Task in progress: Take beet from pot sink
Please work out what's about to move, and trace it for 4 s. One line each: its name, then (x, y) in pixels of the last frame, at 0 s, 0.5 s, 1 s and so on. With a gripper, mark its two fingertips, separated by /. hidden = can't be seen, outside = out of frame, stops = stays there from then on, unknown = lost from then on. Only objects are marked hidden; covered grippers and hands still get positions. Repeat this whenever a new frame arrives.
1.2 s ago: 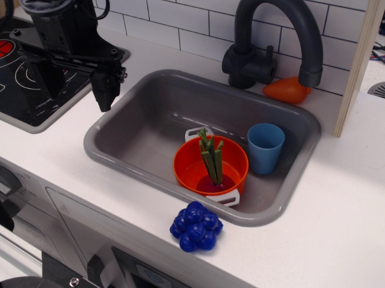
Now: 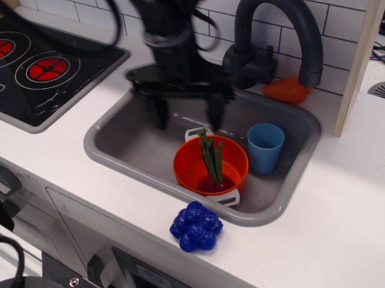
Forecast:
purple toy beet with green stalks: (214, 175) (214, 175) (214, 175) (218, 170) (198, 160) (171, 149) (144, 139) (143, 143) (152, 152)
black robot gripper: (161, 128)/(216, 128) (178, 149)/(232, 151) (198, 161)/(226, 163) (211, 157)/(225, 159) (189, 145)/(203, 147) (160, 134)/(174, 134) (131, 122)/(145, 121) (113, 112)/(145, 109) (108, 107)/(156, 101)

